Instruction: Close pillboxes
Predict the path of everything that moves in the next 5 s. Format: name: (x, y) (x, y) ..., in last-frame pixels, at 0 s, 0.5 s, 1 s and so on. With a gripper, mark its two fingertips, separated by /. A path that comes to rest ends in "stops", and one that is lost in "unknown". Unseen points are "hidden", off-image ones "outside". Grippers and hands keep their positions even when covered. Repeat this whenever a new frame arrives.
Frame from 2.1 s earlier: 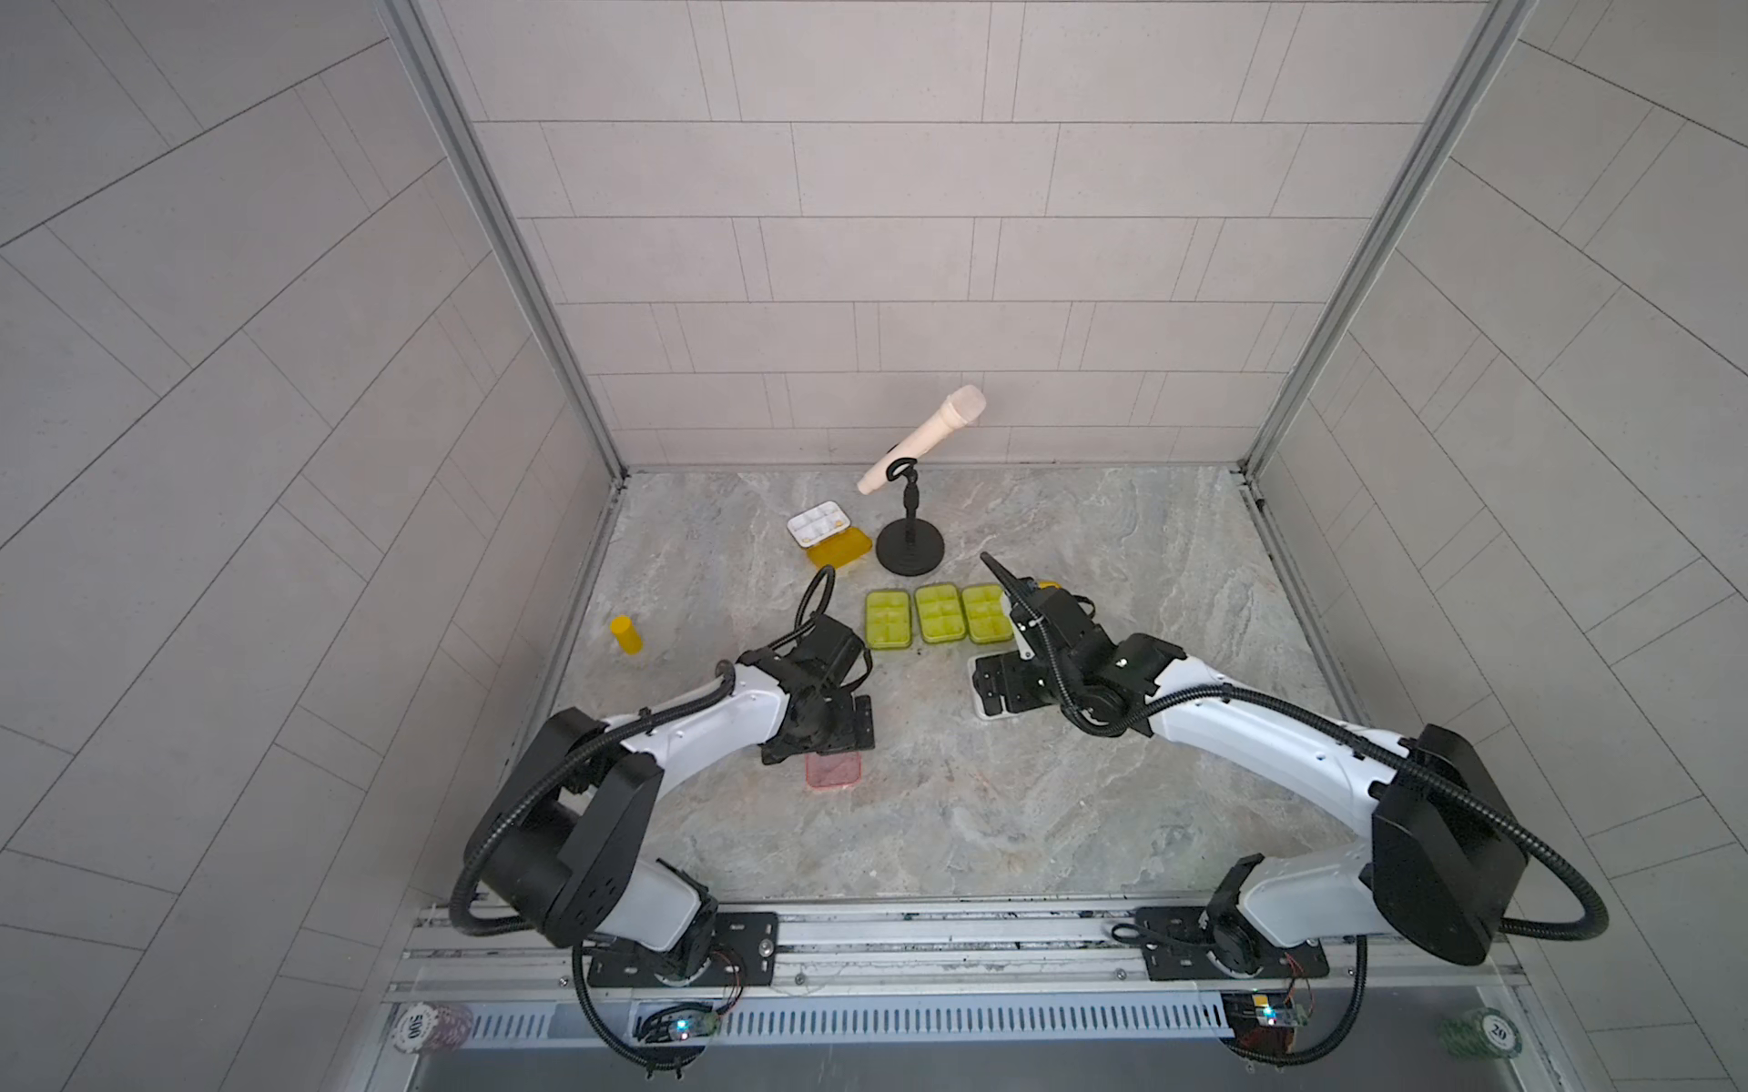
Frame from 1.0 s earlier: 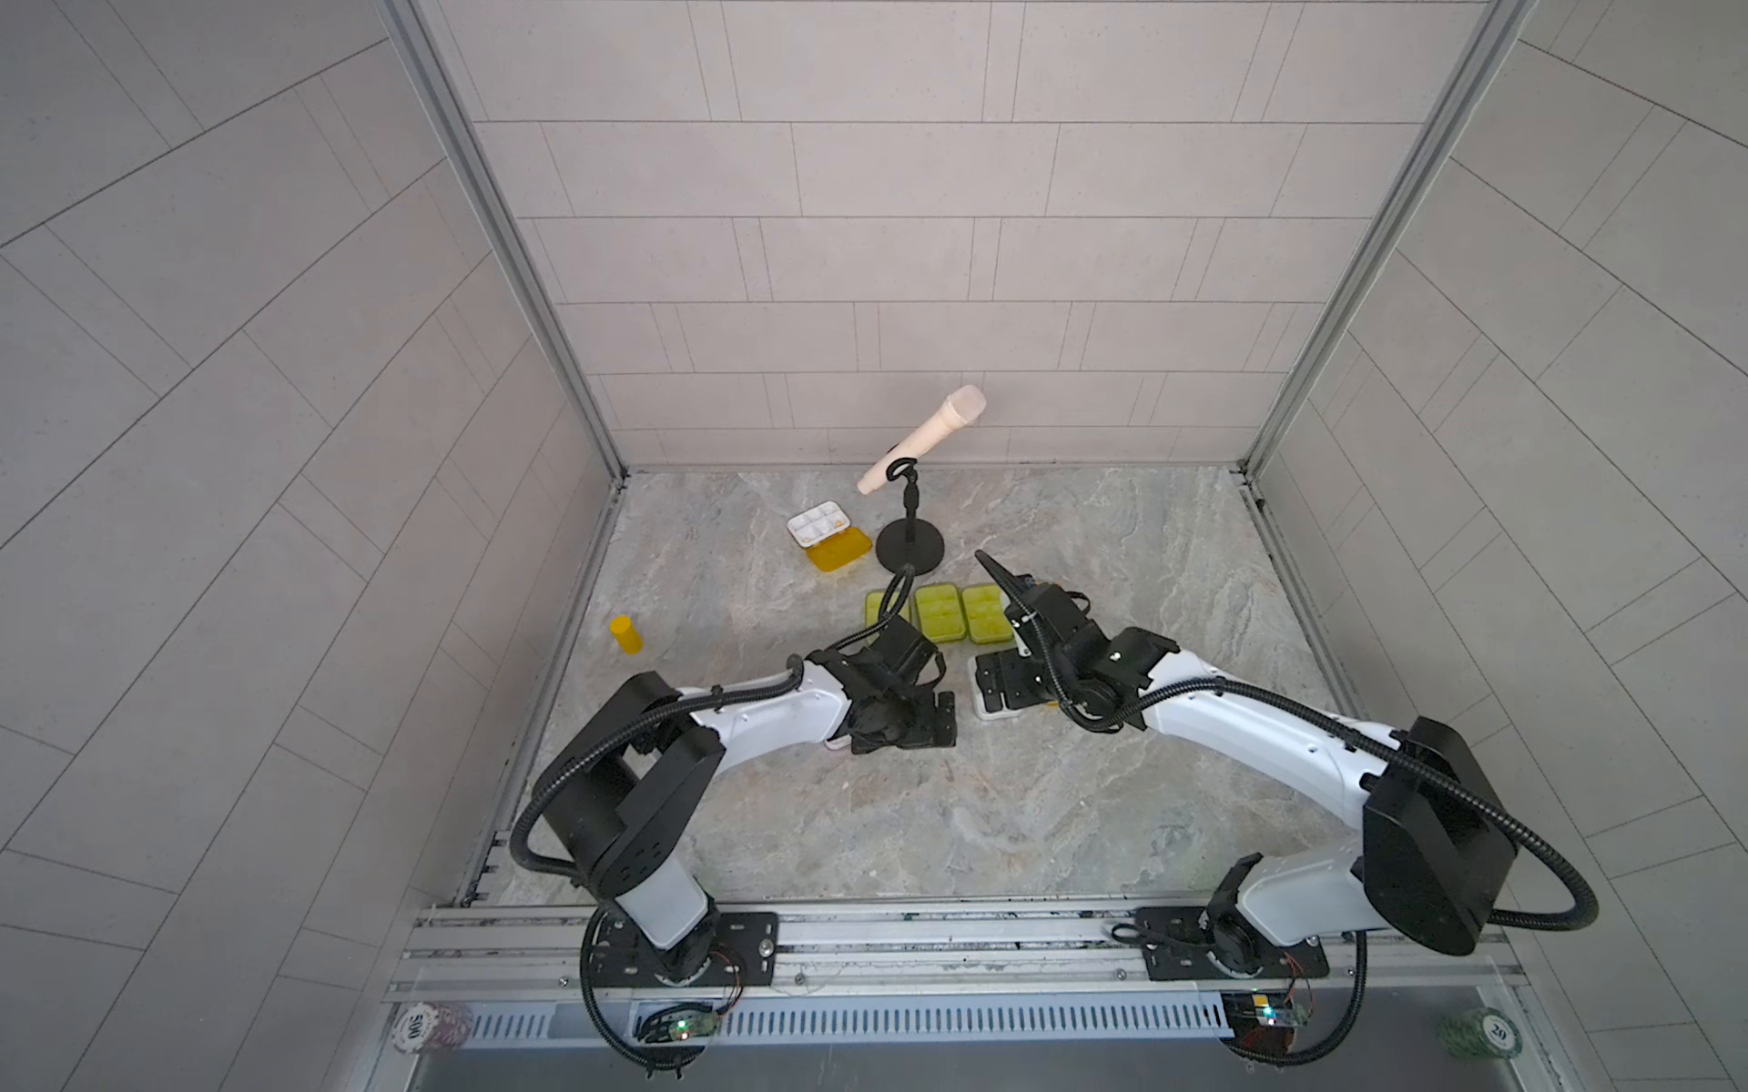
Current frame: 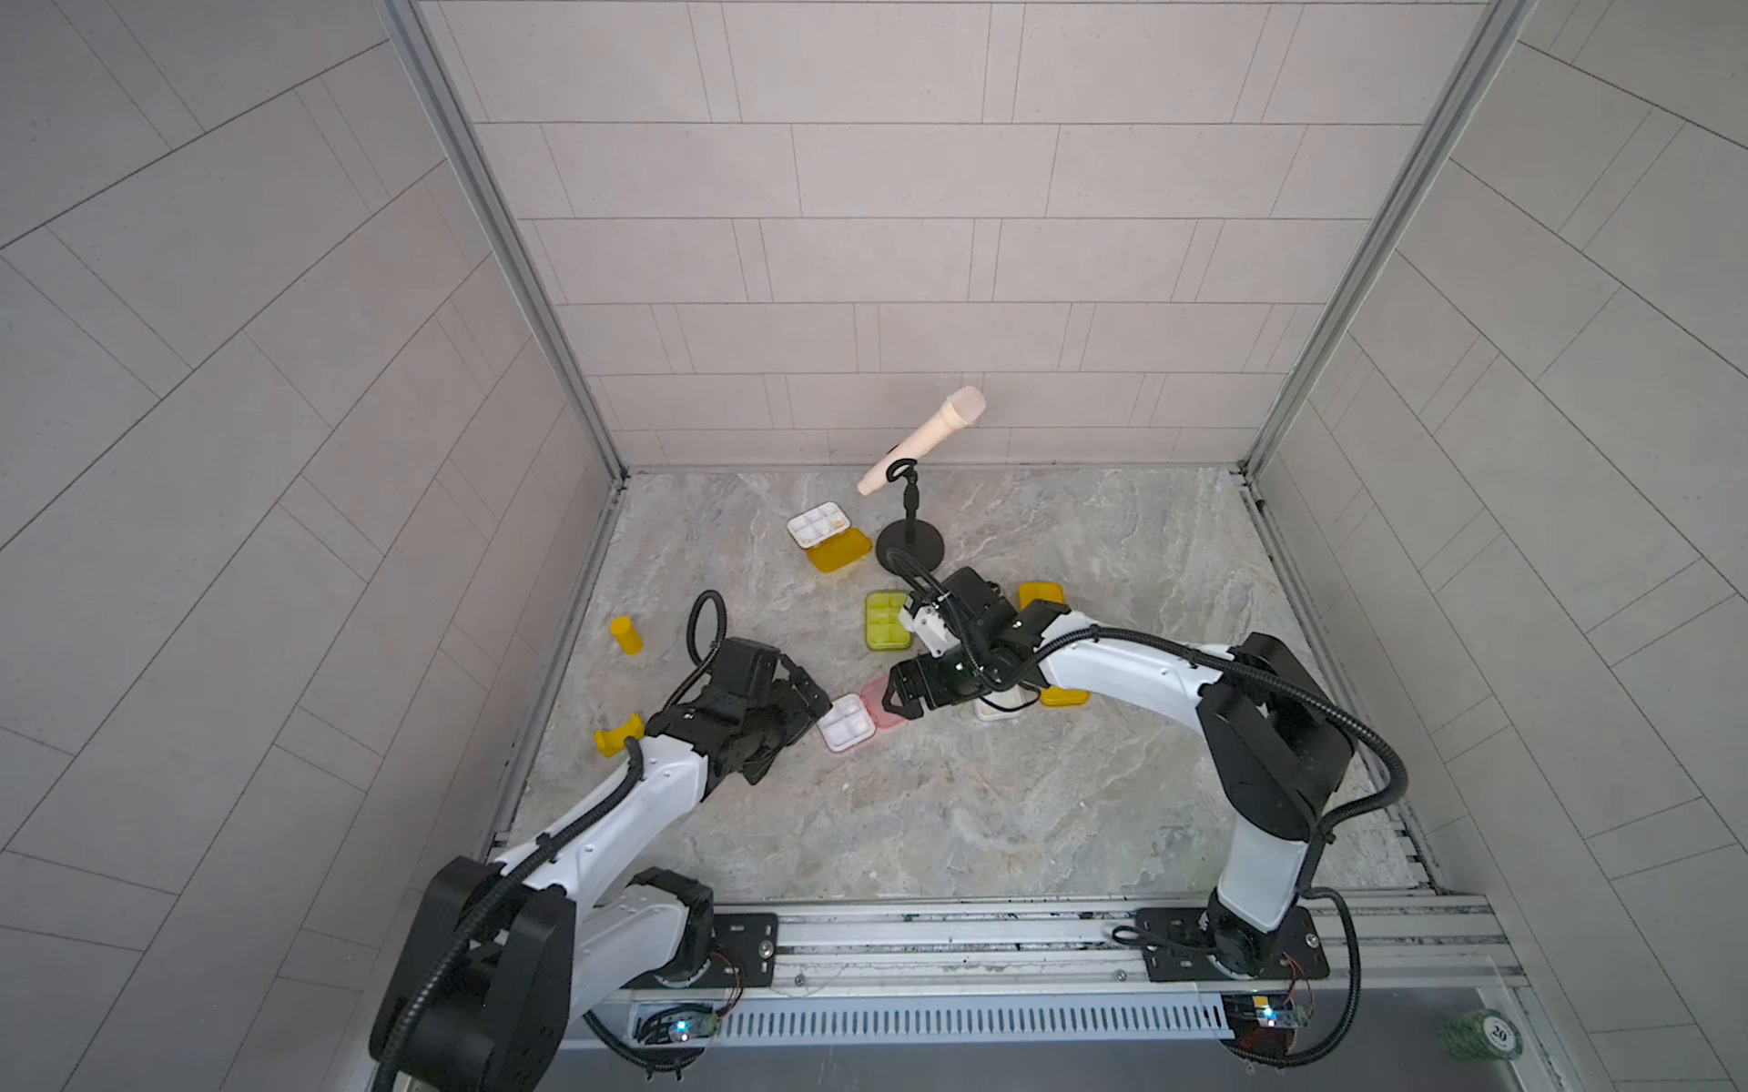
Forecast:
left gripper: (811, 729)/(828, 696) (813, 722)/(841, 678) (816, 715)/(849, 667) (819, 709)/(856, 658) (819, 705)/(855, 656) (801, 692)/(831, 648) (785, 684)/(810, 643) (779, 693)/(804, 651) (773, 703)/(797, 660) (765, 709)/(790, 666) (755, 708)/(779, 662)
right gripper: (907, 718)/(885, 696) (902, 711)/(878, 694) (903, 705)/(878, 689) (906, 698)/(879, 684) (910, 693)/(882, 676) (899, 690)/(867, 672) (888, 691)/(853, 670) (875, 704)/(846, 675) (862, 718)/(839, 681) (849, 730)/(830, 686) (836, 734)/(817, 691)

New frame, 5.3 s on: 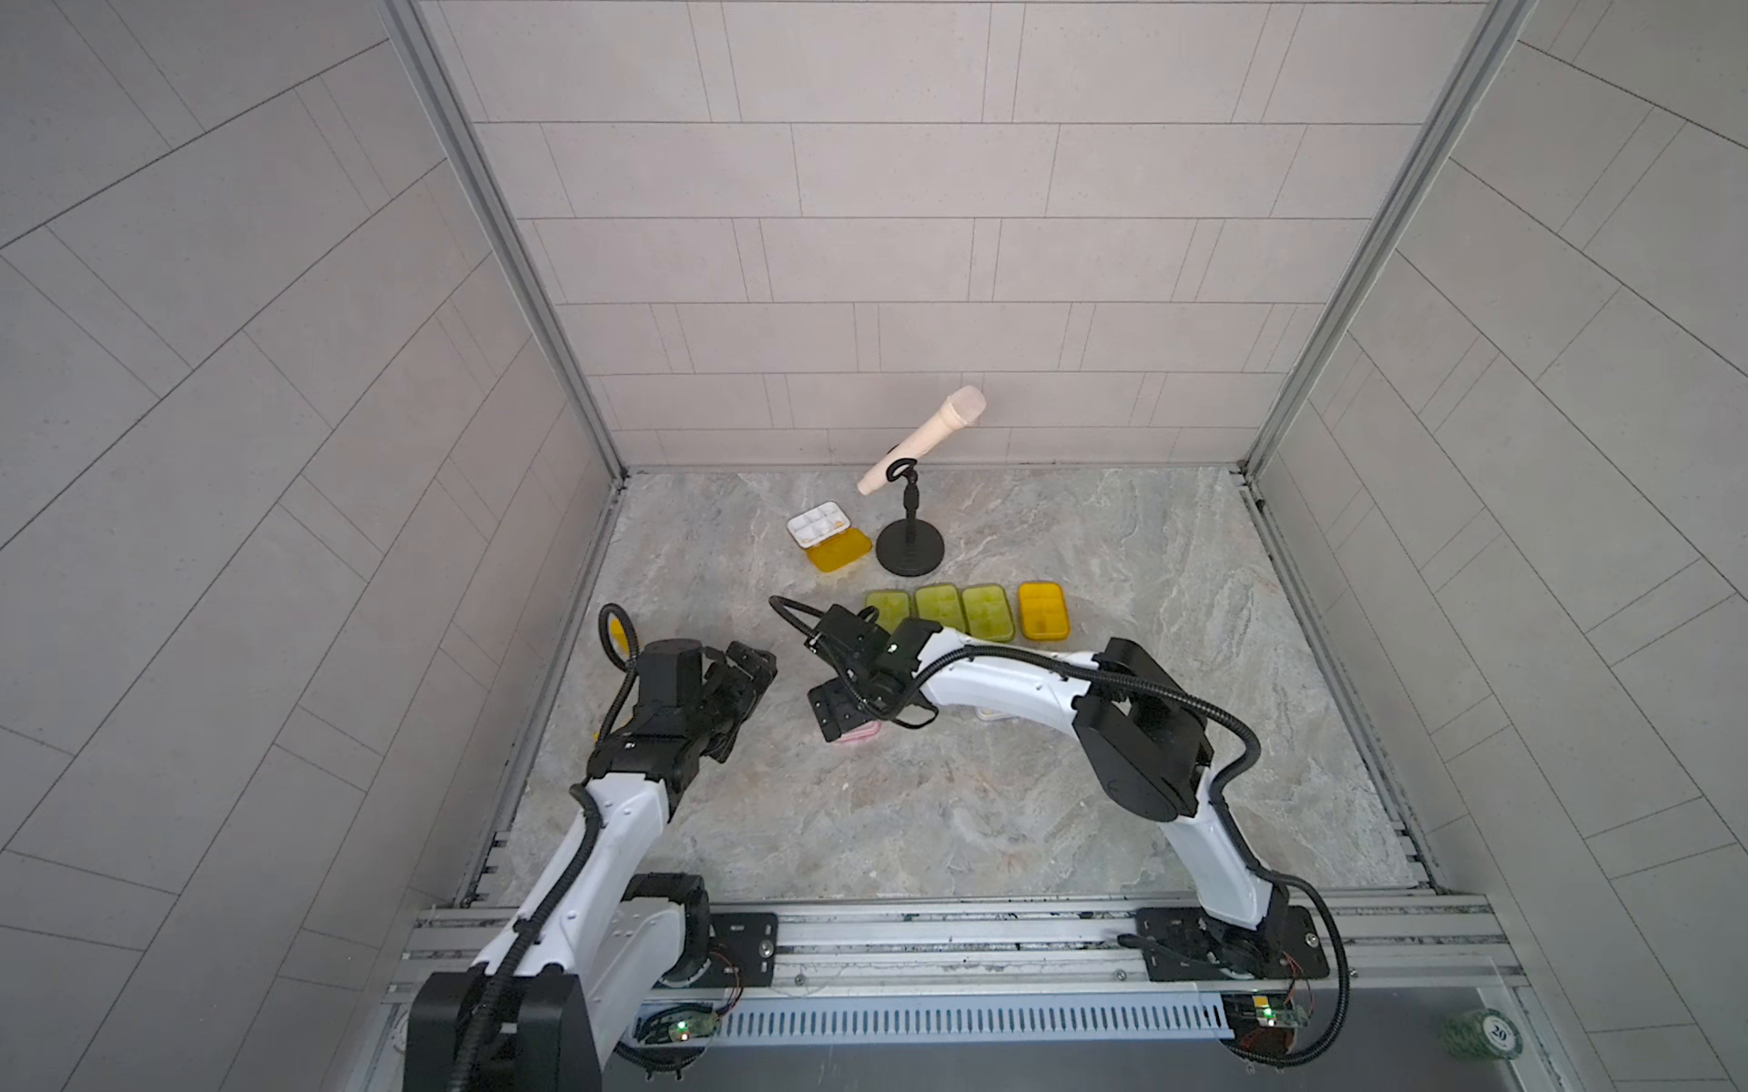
pink-lidded pillbox: (855, 718) (858, 715) (898, 701) (929, 691) (940, 688) stops
left gripper: (748, 707)/(773, 661) (744, 710)/(769, 667) (745, 713)/(769, 670) (750, 707)/(775, 664) (757, 699)/(784, 652) (774, 662)/(797, 616) (791, 624)/(811, 580) (795, 601)/(811, 554) (800, 601)/(818, 558) stops
right gripper: (828, 737)/(808, 693) (828, 735)/(811, 692) (871, 718)/(859, 674) (899, 705)/(892, 660) (904, 702)/(899, 655) (929, 698)/(923, 651) (954, 694)/(948, 648) stops

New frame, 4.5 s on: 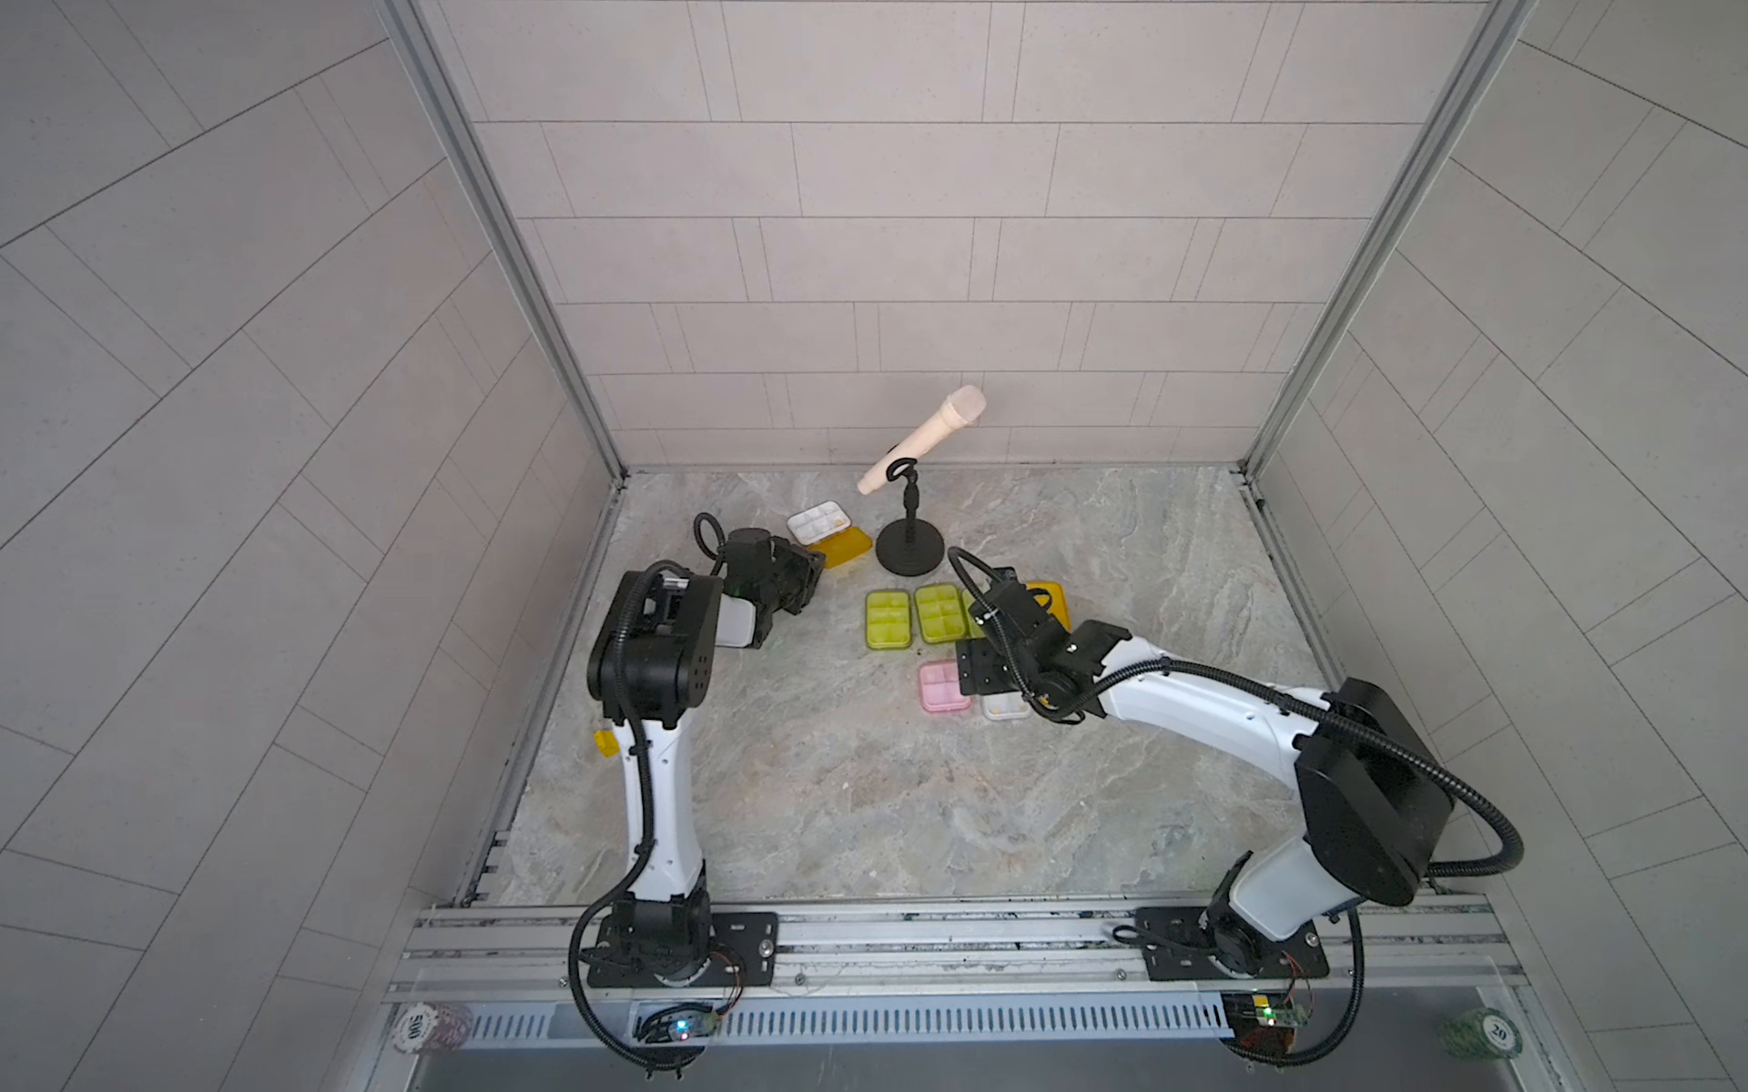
yellow-lidded pillbox: (828, 535) (828, 541) (817, 563) (806, 606) (797, 636) (807, 629) (816, 622) stops
left gripper: (806, 601)/(825, 562) (803, 612)/(822, 568) (795, 640)/(814, 594) (783, 689)/(805, 638) (784, 723)/(803, 666) (801, 704)/(824, 650) (818, 685)/(845, 633) (836, 666)/(866, 617) (781, 618)/(809, 578) (760, 625)/(784, 589) (752, 625)/(774, 586)
right gripper: (961, 693)/(956, 647) (961, 693)/(956, 647) (961, 698)/(955, 649) (960, 705)/(952, 656) (956, 710)/(948, 661) (956, 710)/(948, 661) (956, 710)/(948, 661) (956, 710)/(948, 661) (899, 685)/(889, 640) (847, 664)/(836, 627) (827, 657)/(816, 625)

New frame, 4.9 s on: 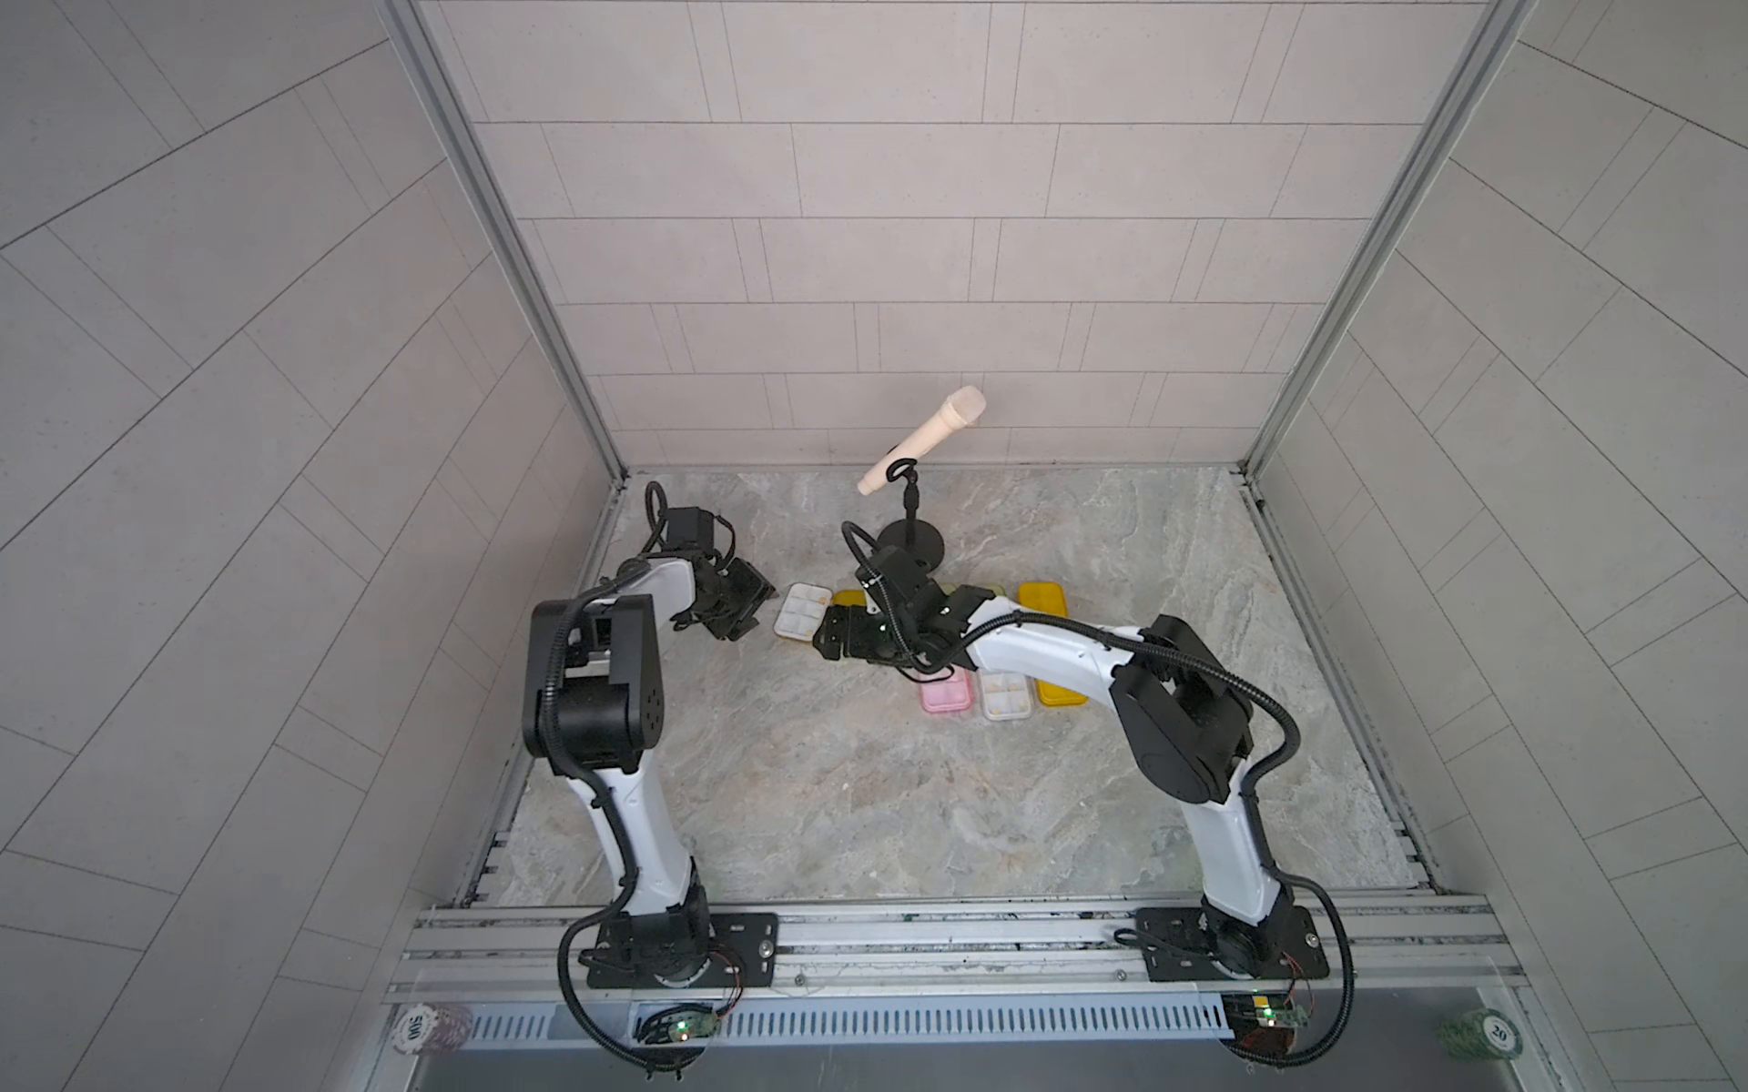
left gripper: (751, 625)/(773, 587) (757, 622)/(778, 584) (762, 622)/(782, 586) (767, 622)/(786, 587) (773, 623)/(791, 587) (781, 625)/(795, 587) (757, 614)/(773, 576) (761, 613)/(779, 576) (771, 610)/(794, 578) (773, 620)/(799, 592) (781, 619)/(812, 597)
right gripper: (828, 658)/(817, 625) (825, 655)/(814, 625) (823, 651)/(812, 623) (821, 648)/(810, 620) (814, 636)/(805, 606) (800, 614)/(795, 579) (792, 614)/(787, 581) (797, 616)/(791, 581) (834, 626)/(828, 581) (869, 652)/(861, 605) (904, 668)/(897, 621)

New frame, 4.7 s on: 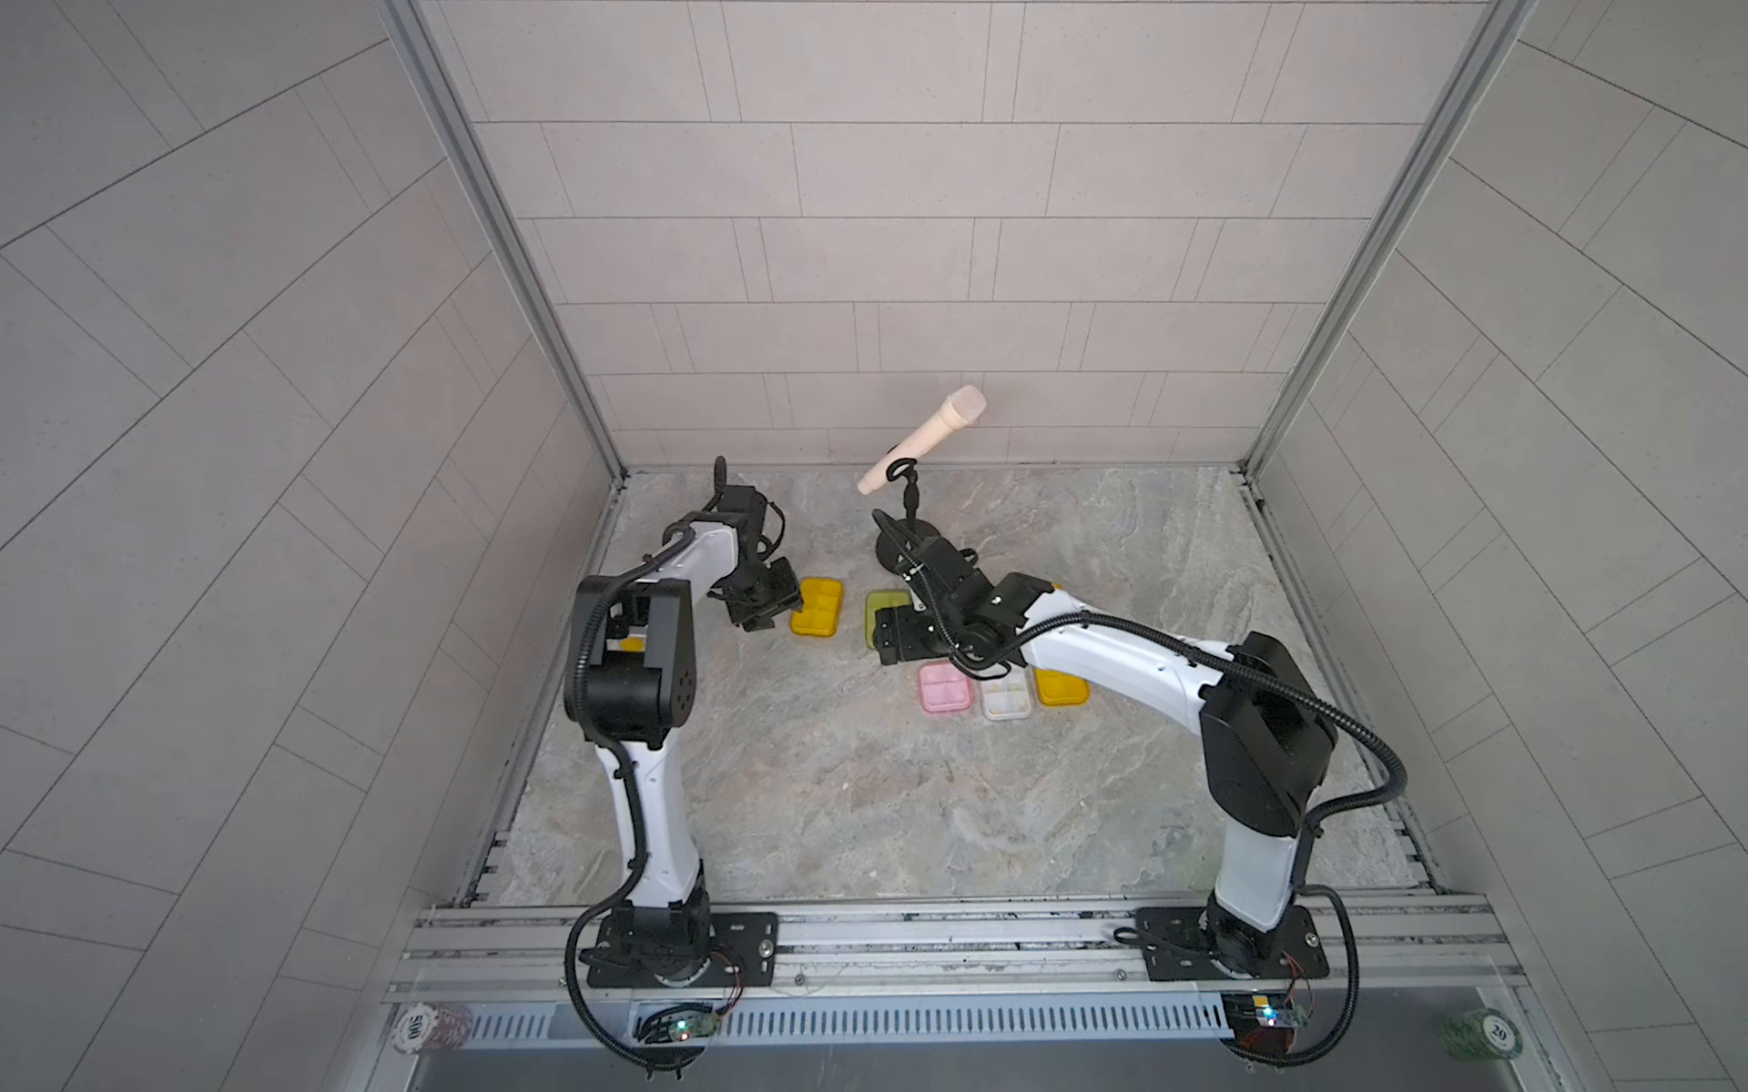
yellow-lidded pillbox: (814, 606) (814, 606) (814, 606) (814, 606) (813, 606) (810, 617) (836, 661) (873, 692) (885, 689) stops
left gripper: (773, 625)/(800, 598) (787, 615)/(820, 597) (800, 604)/(840, 596) (810, 600)/(853, 597) (807, 604)/(852, 602) (798, 616)/(845, 613) (821, 661)/(871, 658) (858, 695)/(908, 692) (872, 692)/(922, 689) stops
right gripper: (882, 663)/(874, 617) (919, 671)/(912, 623) (956, 678)/(950, 630) (982, 685)/(977, 636) (990, 688)/(984, 639) (991, 688)/(986, 637) (1005, 682)/(1000, 631) (1022, 679)/(1017, 627) stops

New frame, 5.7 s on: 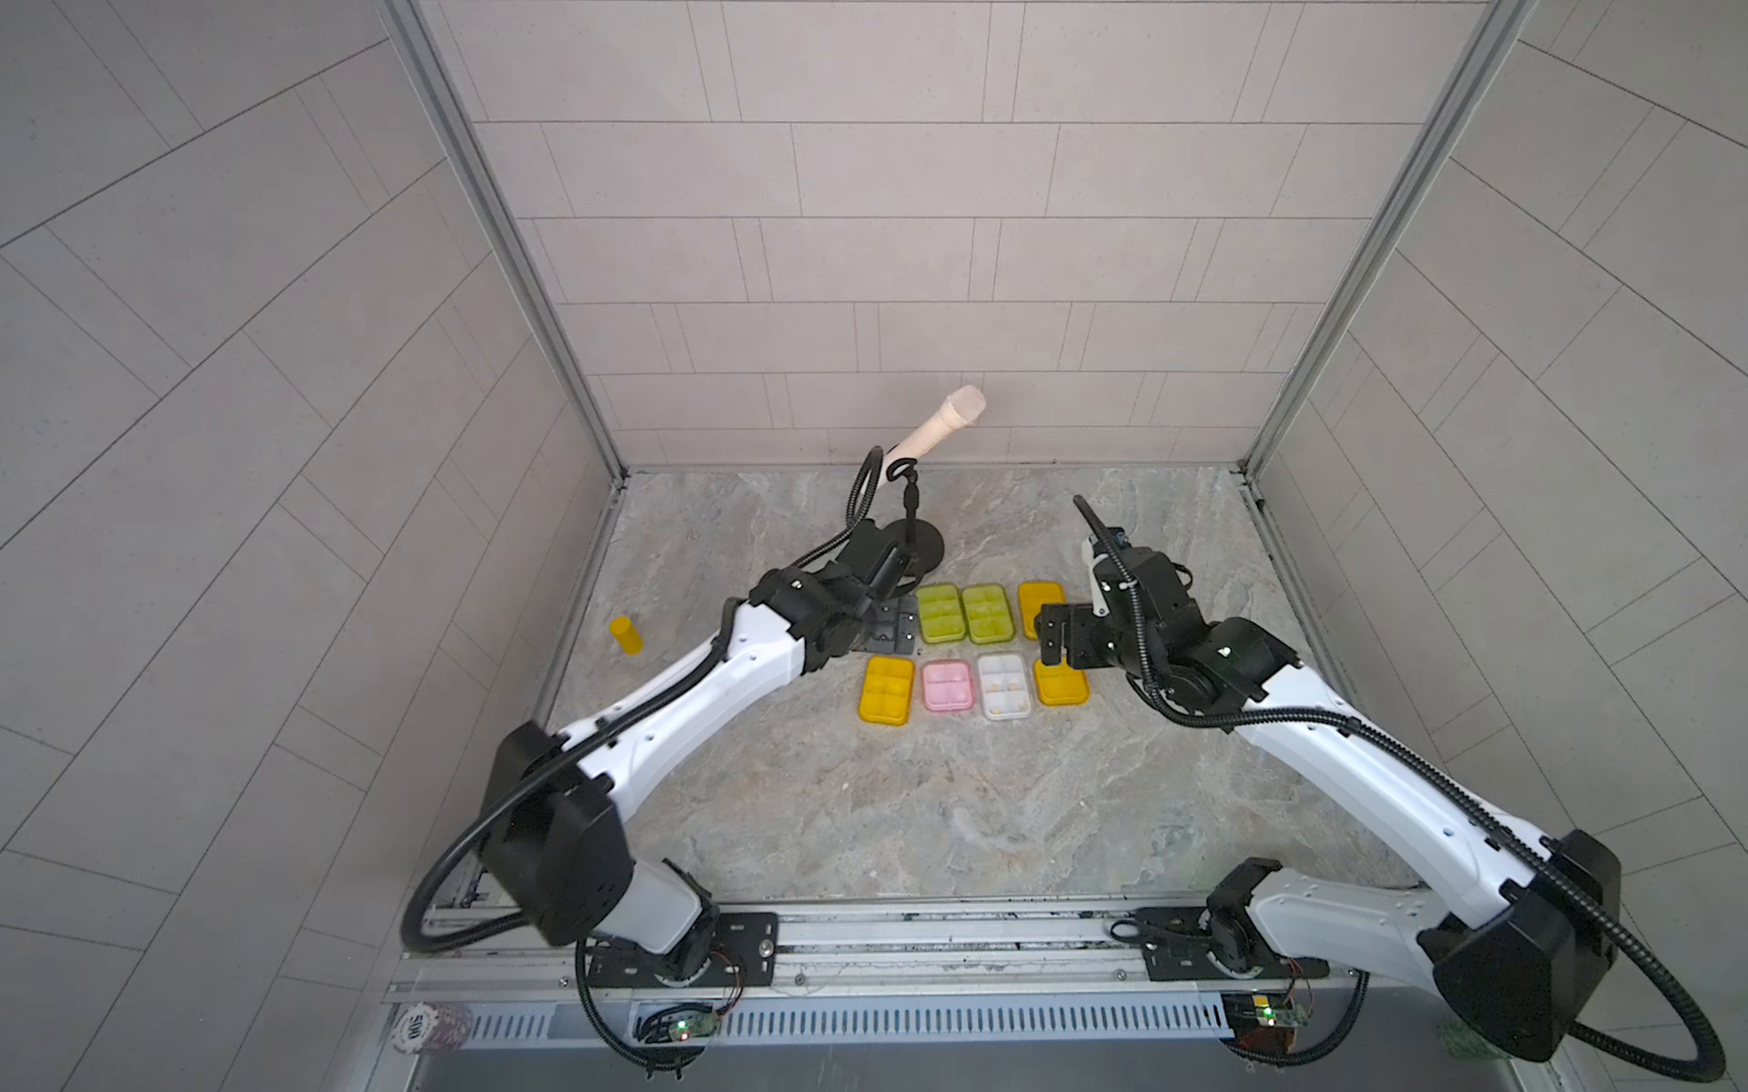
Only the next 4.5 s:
left gripper: (869, 650)/(915, 650) (784, 622)/(833, 631) (718, 617)/(762, 625) stops
right gripper: (1043, 663)/(1038, 609) (1054, 647)/(1049, 595) (1084, 625)/(1079, 576) (1094, 644)/(1089, 596) (1104, 662)/(1099, 616) (1115, 684)/(1109, 639) (1121, 657)/(1120, 616) stops

